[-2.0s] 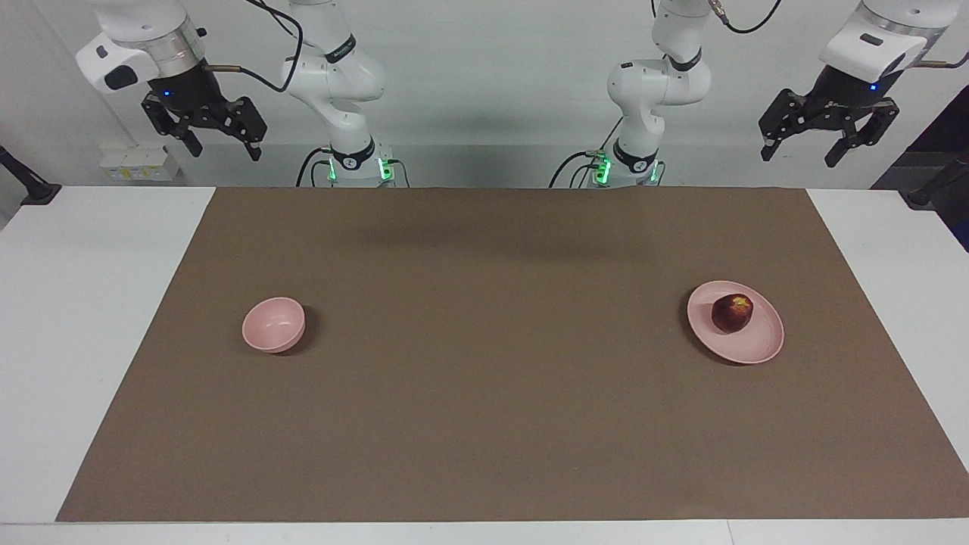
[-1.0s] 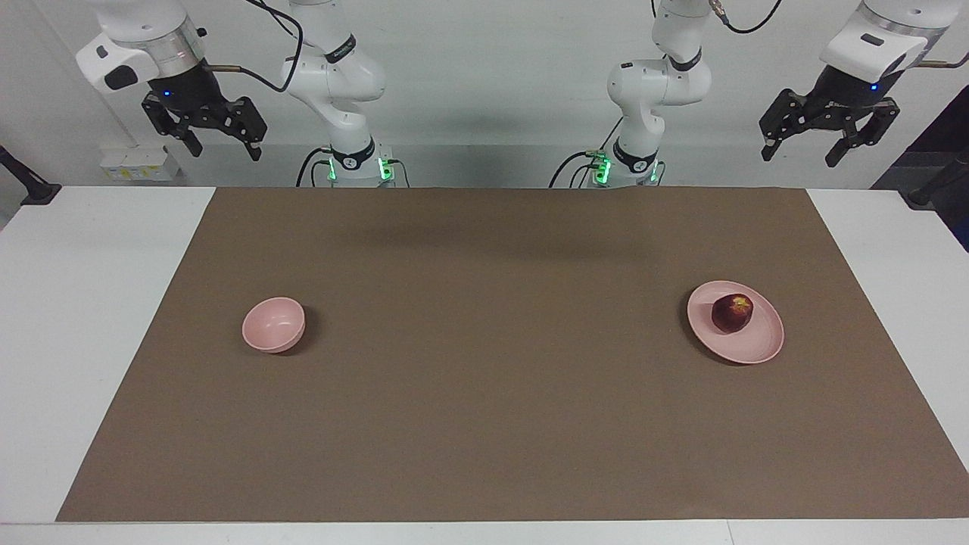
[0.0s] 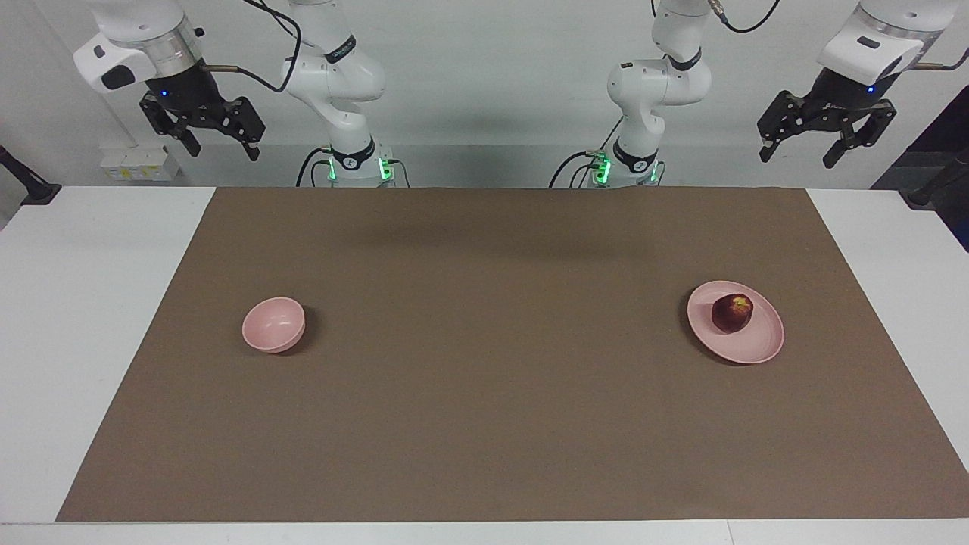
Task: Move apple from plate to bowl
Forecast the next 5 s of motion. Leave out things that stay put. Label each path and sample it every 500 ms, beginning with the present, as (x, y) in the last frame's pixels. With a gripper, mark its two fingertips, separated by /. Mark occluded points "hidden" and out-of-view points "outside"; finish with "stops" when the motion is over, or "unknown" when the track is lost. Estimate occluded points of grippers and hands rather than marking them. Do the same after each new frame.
dark red apple: (731, 312) (731, 312) (731, 312) (732, 312) (733, 312) (734, 314) (737, 318) (722, 306) (656, 287) (629, 278) (562, 247)
robot's left gripper: (765, 175)/(822, 179) (755, 224)/(806, 226) (739, 266)/(784, 266) (719, 300)/(760, 300) (720, 310)/(752, 309) (724, 313)/(754, 311) (730, 315)/(761, 314) (712, 301)/(745, 302) (647, 279)/(674, 285) (593, 257)/(614, 266) (546, 232)/(565, 244)
robot's right gripper: (198, 151)/(253, 156) (221, 169)/(273, 171) (267, 193)/(312, 201) (336, 213)/(371, 228) (388, 216)/(414, 239) (418, 215)/(436, 242) (453, 213)/(466, 242) (479, 212)/(490, 244) (505, 217)/(511, 250) (513, 219)/(519, 253) (513, 219)/(518, 253)

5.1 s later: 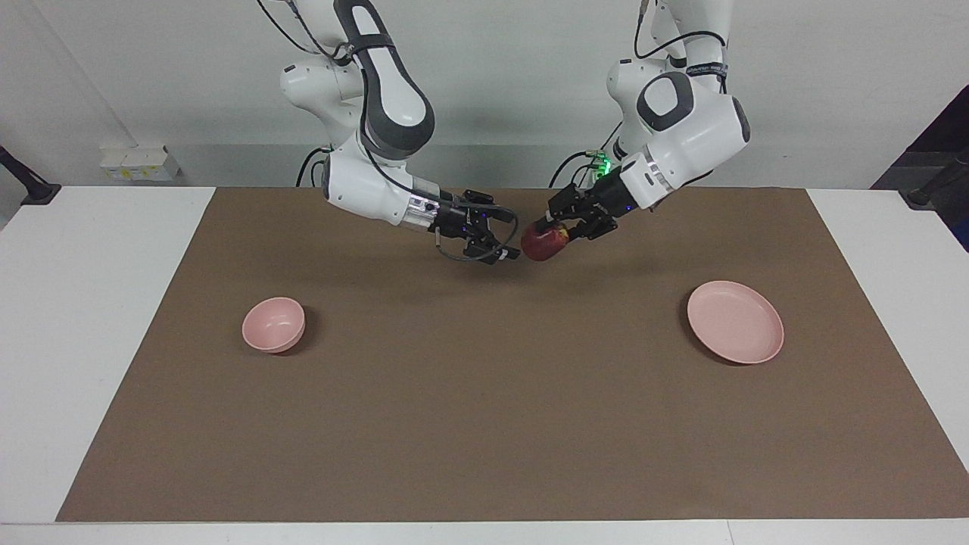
dark red apple: (545, 239) (520, 231) (518, 230) (518, 229) (506, 236) (464, 243) (407, 256) (346, 271) (280, 299) (268, 325) (272, 327)
robot's left gripper: (537, 229)/(557, 241) (512, 220)/(533, 232) (512, 220)/(533, 232) (511, 214)/(538, 230) (555, 240)/(593, 252) (627, 263)/(672, 272) (678, 260)/(729, 268) (713, 208)/(770, 217) (732, 194)/(791, 202) (736, 186)/(792, 193) (742, 181)/(797, 187)
robot's right gripper: (513, 219)/(518, 253) (513, 219)/(519, 253) (516, 222)/(521, 250) (515, 224)/(519, 253) (491, 234)/(496, 262) (441, 244)/(449, 270) (371, 262)/(384, 283) (293, 280)/(318, 293) (248, 307)/(279, 317) (253, 326)/(283, 336) (248, 324)/(287, 335)

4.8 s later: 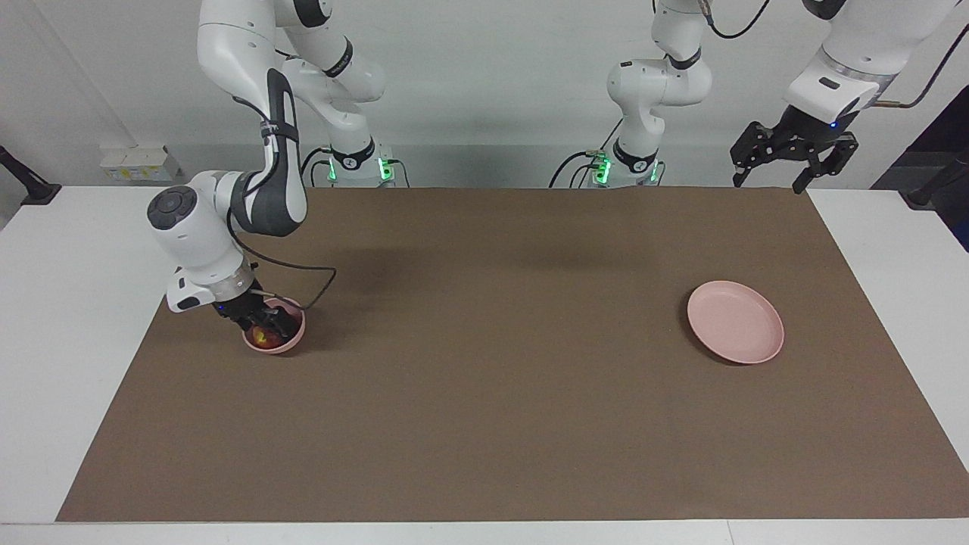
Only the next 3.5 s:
robot's right gripper: (249, 327)/(287, 338) (245, 315)/(287, 321) (245, 278)/(295, 279) (238, 210)/(290, 214) (225, 192)/(279, 196) stops

